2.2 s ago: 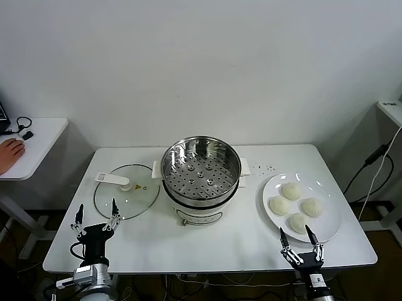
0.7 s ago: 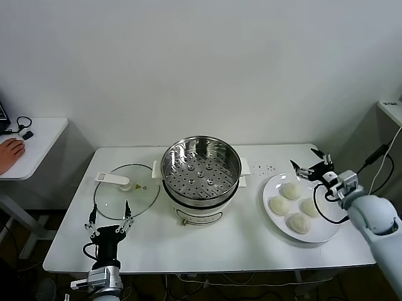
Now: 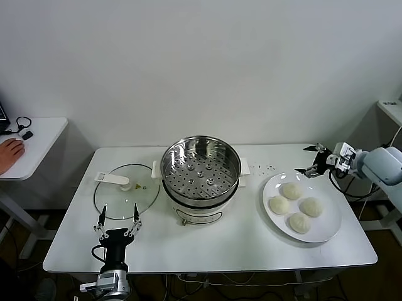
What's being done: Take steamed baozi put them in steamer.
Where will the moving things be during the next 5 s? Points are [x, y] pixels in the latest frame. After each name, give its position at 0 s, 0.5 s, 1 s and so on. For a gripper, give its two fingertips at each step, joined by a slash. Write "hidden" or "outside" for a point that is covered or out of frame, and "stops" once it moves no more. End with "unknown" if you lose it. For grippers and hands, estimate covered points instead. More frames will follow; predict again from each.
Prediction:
white baozi: [291, 191] [291, 191] [291, 191] [291, 191] [291, 191] [291, 191] [291, 191] [290, 189] [282, 173] [272, 152] [263, 132]
robot's left gripper: [105, 206]/[135, 204] [108, 208]/[137, 206] [106, 210]/[135, 208] [104, 210]/[133, 208] [102, 211]/[131, 209] [102, 212]/[130, 210] [100, 213]/[129, 210] [99, 213]/[128, 210] [99, 213]/[128, 210] [100, 212]/[129, 210] [103, 212]/[132, 210]
robot's right gripper: [304, 152]/[296, 172] [300, 161]/[300, 182] [294, 167]/[301, 187] [296, 171]/[304, 190] [295, 175]/[303, 193] [291, 180]/[298, 198] [288, 180]/[294, 198] [288, 181]/[293, 195] [290, 175]/[295, 188] [279, 153]/[289, 166] [255, 122]/[270, 134]

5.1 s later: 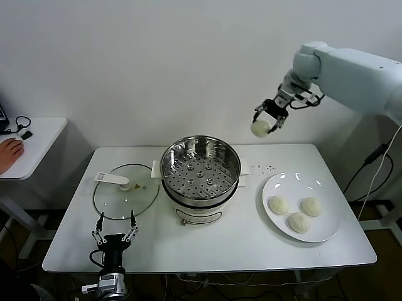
white baozi: [261, 128] [220, 123] [202, 135] [200, 147] [200, 153] [199, 154] [200, 158] stops
robot's right gripper: [247, 117]/[262, 128] [206, 115]/[222, 124] [190, 131]/[207, 139] [190, 143]/[207, 151] [191, 149]/[207, 156] [188, 148]/[206, 156] [190, 140]/[210, 151] [202, 126]/[223, 136] [224, 123]/[246, 135] [257, 129]/[273, 147] [275, 156]/[284, 176]

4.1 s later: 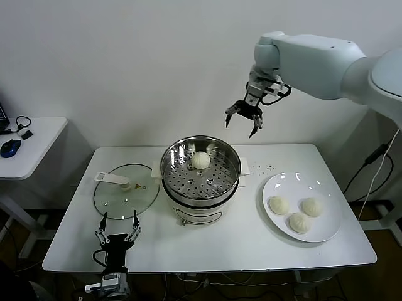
white baozi: [280, 205] [280, 205] [280, 205] [280, 205] [280, 205] [280, 205] [280, 205] [279, 205] [280, 198] [277, 173] [256, 145]
robot's right gripper: [229, 124]/[251, 137] [261, 135]/[276, 154] [278, 161]/[286, 181] [283, 176]/[290, 196] [283, 187]/[290, 206] [278, 191]/[285, 210] [277, 192]/[283, 211] [278, 197]/[282, 209] [279, 190]/[283, 201] [278, 163]/[283, 174] [254, 134]/[258, 145]

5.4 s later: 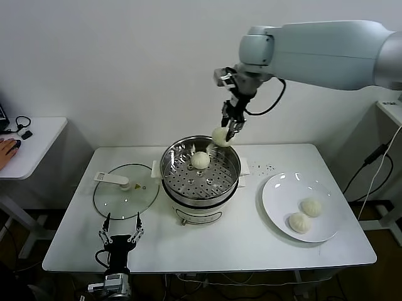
white baozi: [222, 137] [198, 151] [184, 163] [180, 170] stops
robot's right gripper: [220, 128]/[225, 140] [193, 143]/[196, 154] [181, 156]/[184, 167] [178, 156]/[182, 174] [184, 150]/[189, 170] [223, 144]/[231, 164] [271, 158]/[281, 179] [293, 186]/[304, 208] [299, 202]/[309, 223] [298, 207]/[307, 229] [296, 209]/[304, 231]

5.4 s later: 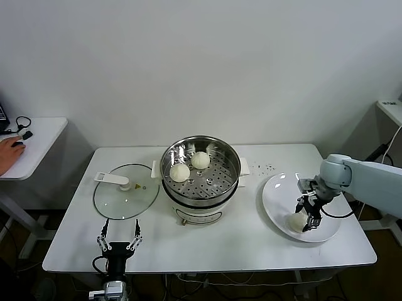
white baozi: [300, 223] [300, 223] [294, 197] [267, 186] [236, 179] [204, 171] [202, 183] [202, 187] stops
robot's right gripper: [296, 212]/[303, 231] [298, 214]/[304, 228] [293, 193]/[301, 207] [267, 155]/[279, 166] [226, 147]/[241, 153] [196, 167]/[212, 170] [193, 180]/[209, 181] [187, 179]/[212, 181] [195, 172]/[220, 176] [230, 155]/[254, 166] [283, 160]/[301, 178]

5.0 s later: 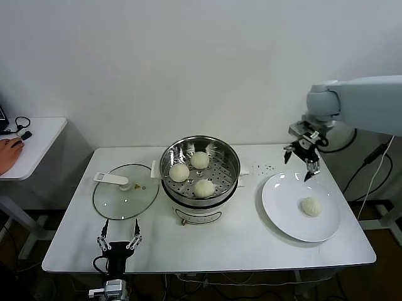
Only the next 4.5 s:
white baozi: [312, 207] [312, 207] [312, 207] [312, 207] [312, 207] [312, 207] [312, 203] [306, 188] [279, 166] [253, 144]
robot's right gripper: [283, 160]/[301, 178] [307, 175]/[321, 194] [314, 186]/[326, 206] [311, 192]/[321, 211] [308, 196]/[318, 216] [307, 197]/[316, 215] [310, 198]/[317, 213] [307, 184]/[315, 198] [293, 156]/[303, 171] [256, 137]/[263, 153]

